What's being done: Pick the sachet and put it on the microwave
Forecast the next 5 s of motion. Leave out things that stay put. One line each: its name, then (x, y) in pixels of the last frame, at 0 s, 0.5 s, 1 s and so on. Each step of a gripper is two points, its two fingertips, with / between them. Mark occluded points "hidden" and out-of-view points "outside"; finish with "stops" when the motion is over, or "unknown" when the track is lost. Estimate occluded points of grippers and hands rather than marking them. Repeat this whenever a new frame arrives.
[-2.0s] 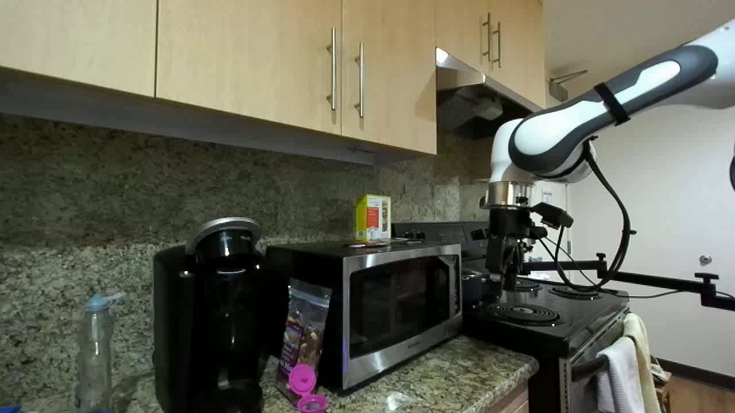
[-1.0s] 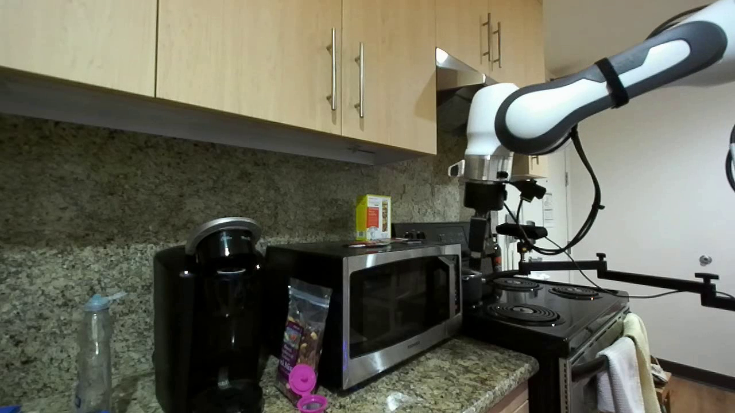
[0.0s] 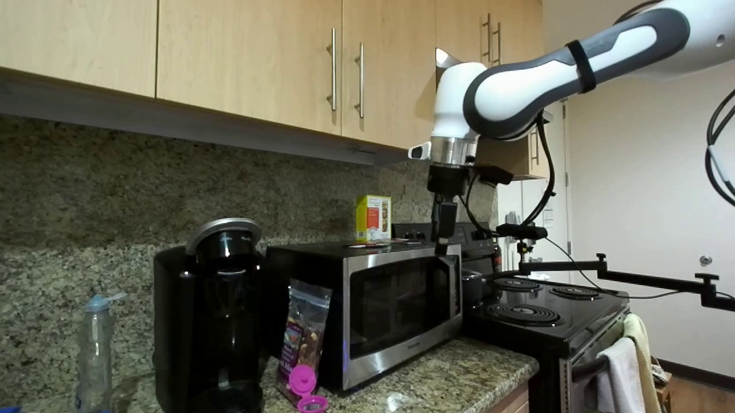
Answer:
gripper: (436, 242)/(440, 255) (382, 258)/(373, 265) (361, 266)/(351, 280) (363, 272)/(359, 288) (354, 290)/(365, 309) (346, 278)/(367, 298) (322, 270)/(350, 290) (324, 274)/(353, 294) (326, 293)/(361, 308) stops

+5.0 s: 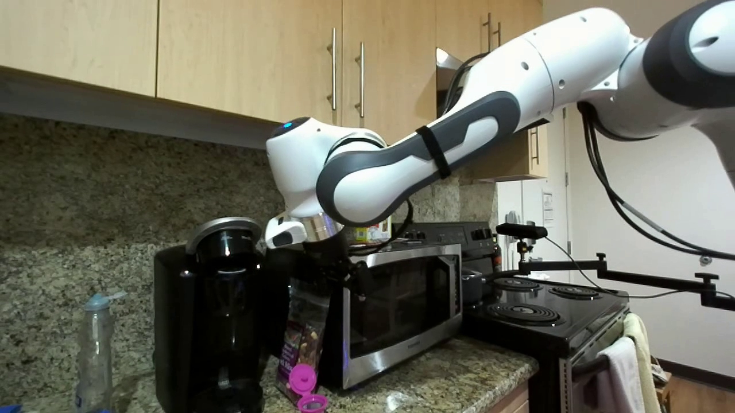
gripper: (328, 292)/(361, 305) (320, 291)/(352, 306) (319, 291)/(351, 306) (306, 302)/(339, 319) (311, 300)/(343, 315) (311, 292)/(344, 310) (308, 294)/(340, 316) (298, 298)/(328, 322) (305, 296)/(335, 319) (301, 285)/(331, 308) (317, 299)/(333, 310)

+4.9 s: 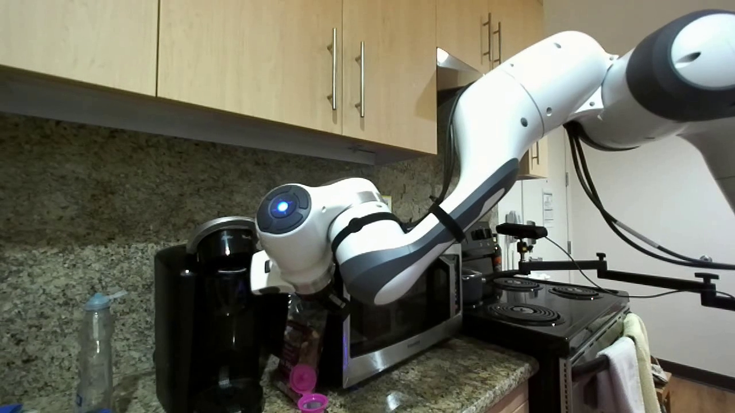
clear sachet of nuts with purple label: (302, 340) (302, 337) (303, 320) (304, 301) (319, 280) (338, 259) (357, 237) stops
pink flip-top bottle lid: (307, 390) (307, 390) (306, 395) (305, 399) (310, 399) (317, 397) (324, 395) stops
gripper: (313, 295)/(332, 310) (322, 302)/(326, 305) (320, 292)/(321, 294) (318, 255)/(319, 257) (352, 212)/(352, 213) (389, 210)/(389, 211) (393, 235)/(394, 242) (410, 208)/(410, 222) (427, 207)/(437, 220) (474, 250)/(493, 259) (480, 246)/(498, 254)

